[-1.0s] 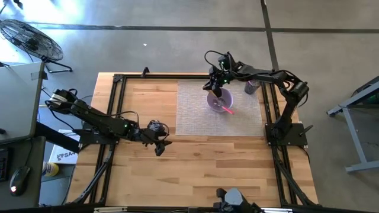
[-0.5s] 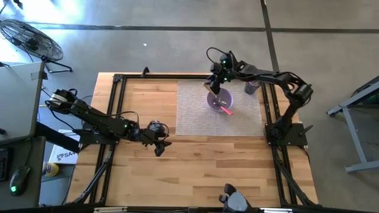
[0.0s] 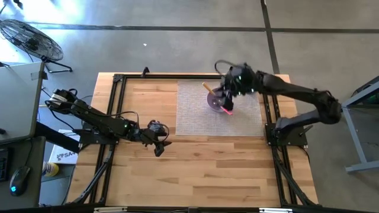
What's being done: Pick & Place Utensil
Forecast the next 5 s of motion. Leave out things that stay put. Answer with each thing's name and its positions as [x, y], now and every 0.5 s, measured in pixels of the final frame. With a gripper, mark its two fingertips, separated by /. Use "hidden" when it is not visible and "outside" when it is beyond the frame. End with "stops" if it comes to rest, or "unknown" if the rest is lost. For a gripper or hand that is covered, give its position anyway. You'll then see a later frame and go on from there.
robot's left gripper: [169, 135]/[172, 142] [169, 134]/[172, 142] [170, 125]/[174, 133] [166, 122]/[169, 130] [154, 119]/[154, 128] [149, 115]/[149, 124] stops
robot's right gripper: [213, 94]/[214, 90] [206, 129]/[207, 125] [211, 150]/[210, 148] [220, 133]/[220, 133] [215, 125]/[215, 125] [213, 125]/[213, 125] [229, 119]/[229, 119] [234, 122]/[234, 122] [234, 112]/[234, 112] [237, 119]/[237, 118] [236, 118]/[236, 118]

